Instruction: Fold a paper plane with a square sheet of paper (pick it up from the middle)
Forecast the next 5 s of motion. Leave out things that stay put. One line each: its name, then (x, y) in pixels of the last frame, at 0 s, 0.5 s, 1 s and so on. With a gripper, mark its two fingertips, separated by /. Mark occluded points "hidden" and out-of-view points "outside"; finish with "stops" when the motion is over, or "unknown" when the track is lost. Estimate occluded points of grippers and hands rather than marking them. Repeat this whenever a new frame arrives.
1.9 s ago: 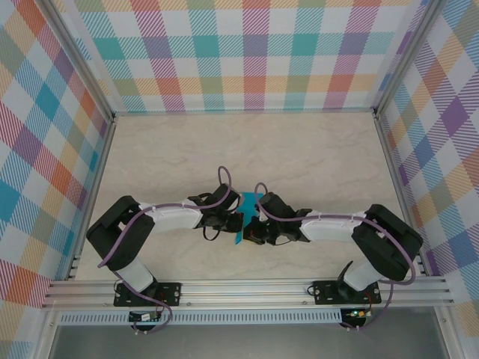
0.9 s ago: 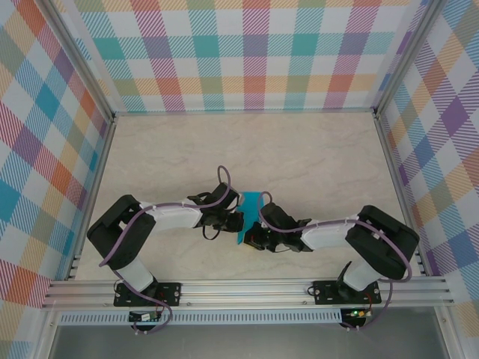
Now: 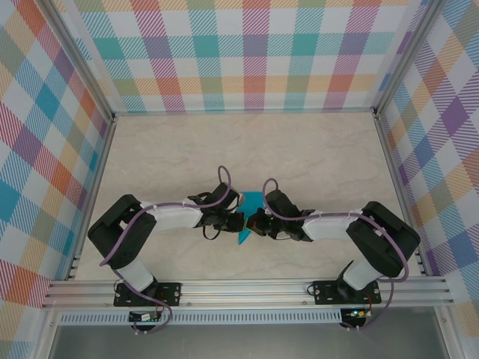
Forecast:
robot's left gripper: (241, 227)/(241, 227) (241, 226)/(242, 226) (242, 227)/(242, 227) (242, 227)/(242, 227) (242, 226)/(242, 226) (242, 226)/(242, 226) (229, 222)/(237, 222) (251, 221)/(254, 220) (253, 231)/(255, 230) (250, 235)/(252, 234) (242, 240)/(245, 239)
robot's right gripper: (247, 225)/(247, 225) (248, 227)/(248, 227) (250, 226)/(250, 226) (254, 221)/(254, 221) (257, 218)/(257, 218) stops

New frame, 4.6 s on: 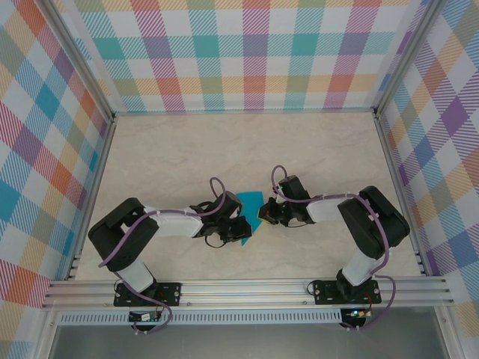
robot's left gripper: (248, 236)/(250, 235) (242, 237)/(245, 237) (252, 234)/(255, 233) (246, 241)/(249, 240) (240, 247)/(243, 247) (252, 231)/(256, 230) (250, 242)/(254, 240) (239, 247)/(243, 246) (245, 233)/(249, 231) (244, 235)/(246, 234) (243, 235)/(245, 234)
robot's right gripper: (259, 216)/(259, 216) (259, 216)/(259, 216) (259, 216)/(259, 216) (259, 217)/(259, 217) (259, 217)/(259, 217) (259, 217)/(259, 217) (259, 217)/(259, 217) (258, 217)/(258, 217) (259, 218)/(259, 218) (260, 218)/(260, 218) (252, 225)/(252, 225)

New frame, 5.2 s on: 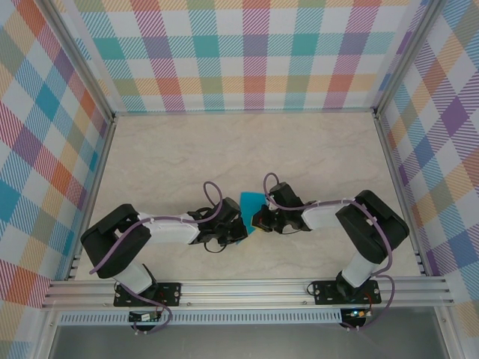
robot's left gripper: (244, 235)/(244, 234) (244, 234)/(244, 234) (244, 234)/(244, 234) (244, 234)/(244, 234) (244, 234)/(245, 234) (242, 217)/(246, 217) (241, 218)/(245, 217) (237, 215)/(241, 214) (249, 212)/(254, 210) (244, 218)/(247, 217) (242, 218)/(246, 217)
robot's right gripper: (253, 224)/(253, 224) (261, 216)/(261, 216) (267, 208)/(267, 208) (260, 219)/(260, 219) (270, 213)/(270, 213) (269, 215)/(276, 219) (264, 219)/(271, 224) (261, 219)/(269, 224) (261, 218)/(268, 223) (257, 216)/(265, 222) (251, 210)/(259, 215)

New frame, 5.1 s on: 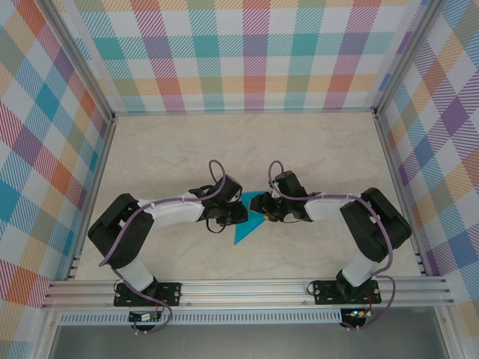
robot's left gripper: (241, 219)/(245, 218) (237, 220)/(242, 219) (235, 219)/(241, 218) (238, 223)/(246, 222) (245, 230)/(256, 235) (237, 226)/(248, 231) (238, 227)/(248, 232) (238, 230)/(247, 234) (236, 230)/(245, 234) (237, 231)/(242, 233) (238, 233)/(239, 234)

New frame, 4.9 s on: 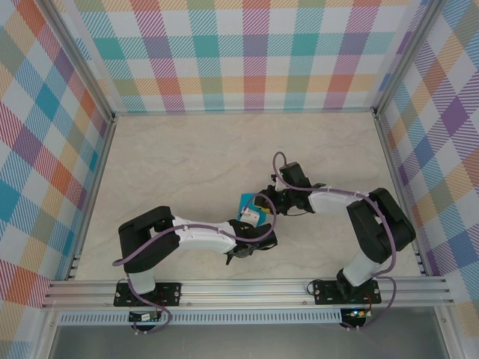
robot's left gripper: (238, 233)/(239, 234) (239, 232)/(240, 233) (245, 232)/(246, 232) (246, 232)/(247, 232) (243, 232)/(247, 232) (243, 232)/(244, 231) (243, 232)/(243, 232) (244, 231)/(246, 231) (245, 227)/(248, 226) stops
robot's right gripper: (254, 204)/(258, 206) (262, 200)/(271, 205) (255, 213)/(257, 213) (249, 213)/(250, 214) (249, 214)/(250, 215) (249, 214)/(250, 215) (247, 213)/(248, 214) (248, 212)/(250, 213) stops

